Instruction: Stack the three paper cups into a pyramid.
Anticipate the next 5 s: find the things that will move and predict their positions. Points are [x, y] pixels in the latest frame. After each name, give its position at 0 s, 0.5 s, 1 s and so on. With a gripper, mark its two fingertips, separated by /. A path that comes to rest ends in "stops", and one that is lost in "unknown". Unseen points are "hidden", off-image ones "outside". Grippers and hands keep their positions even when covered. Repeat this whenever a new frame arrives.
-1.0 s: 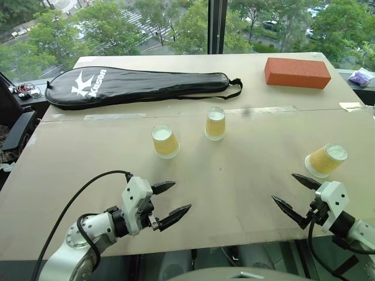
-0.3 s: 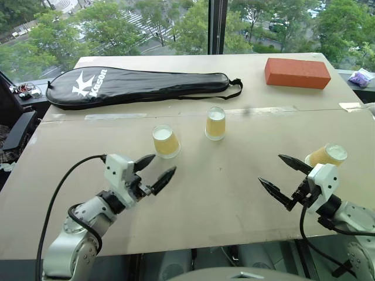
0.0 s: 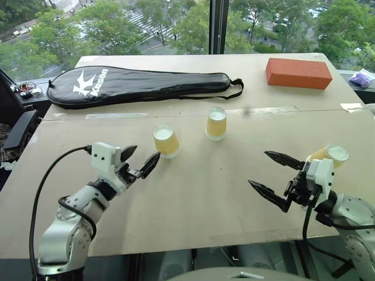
yellow paper cup: [166, 142] [166, 142] [186, 151] [197, 156] stops
yellow paper cup: [216, 124] [216, 124] [216, 124] [216, 124] [216, 124] [216, 126] [219, 141] [222, 156] [222, 163] [219, 158] [221, 157]
left gripper: [138, 146]/[161, 152] [157, 129]/[177, 140] [178, 138]/[195, 150] [189, 142]/[204, 159] [174, 148]/[191, 167] [156, 165]/[176, 184] [158, 169]/[174, 192] [159, 174]/[173, 201] [160, 179]/[171, 207] [160, 178]/[171, 207] [168, 172]/[178, 203]
right gripper: [264, 152]/[247, 180] [257, 151]/[241, 180] [263, 157]/[246, 183] [262, 149]/[243, 175] [251, 122]/[231, 144] [228, 109]/[210, 125] [229, 125]/[214, 142] [229, 140]/[217, 158] [227, 149]/[217, 167] [226, 144]/[214, 164] [255, 136]/[237, 157]

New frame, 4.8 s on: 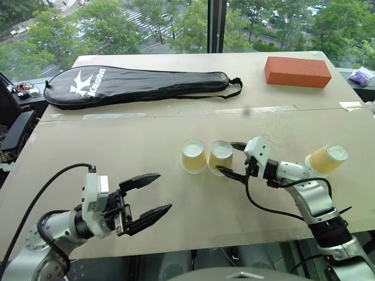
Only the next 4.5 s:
yellow paper cup: [326, 160] [326, 160] [326, 160] [329, 161] [332, 161] [278, 127] [223, 130] [209, 139] [202, 137] [201, 136]
left gripper: [161, 174]/[172, 204] [179, 169]/[186, 202] [192, 164]/[197, 198] [196, 163]/[202, 197] [196, 163]/[203, 196] [179, 171]/[189, 200] [162, 175]/[177, 200] [158, 174]/[175, 199] [158, 172]/[175, 197] [158, 170]/[175, 193]
right gripper: [229, 143]/[215, 166] [295, 126]/[271, 144] [334, 132]/[311, 140] [343, 145]/[323, 147] [341, 149]/[324, 152] [289, 111]/[269, 123] [231, 110]/[218, 133] [213, 118]/[203, 144] [211, 119]/[203, 152] [222, 111]/[213, 144]

